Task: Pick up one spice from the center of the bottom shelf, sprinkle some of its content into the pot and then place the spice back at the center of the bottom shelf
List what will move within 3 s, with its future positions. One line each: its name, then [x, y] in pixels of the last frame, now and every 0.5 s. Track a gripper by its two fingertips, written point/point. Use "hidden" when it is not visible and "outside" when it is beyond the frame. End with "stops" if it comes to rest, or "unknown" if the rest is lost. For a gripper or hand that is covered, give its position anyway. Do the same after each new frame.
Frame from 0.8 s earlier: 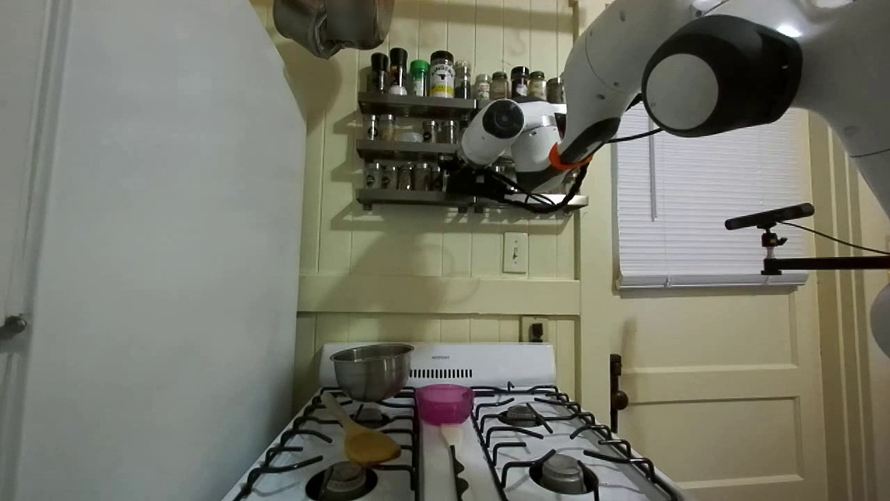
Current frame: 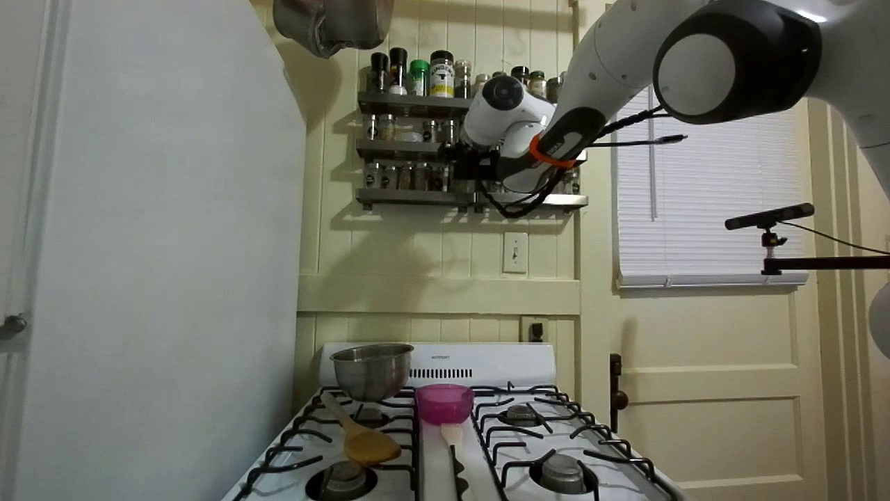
gripper: [478, 164]/[447, 163] [486, 162]/[455, 168] [488, 161]/[459, 168] [501, 155]/[474, 167] [509, 152]/[490, 167] [520, 119]/[513, 134] [539, 118]/[544, 131]

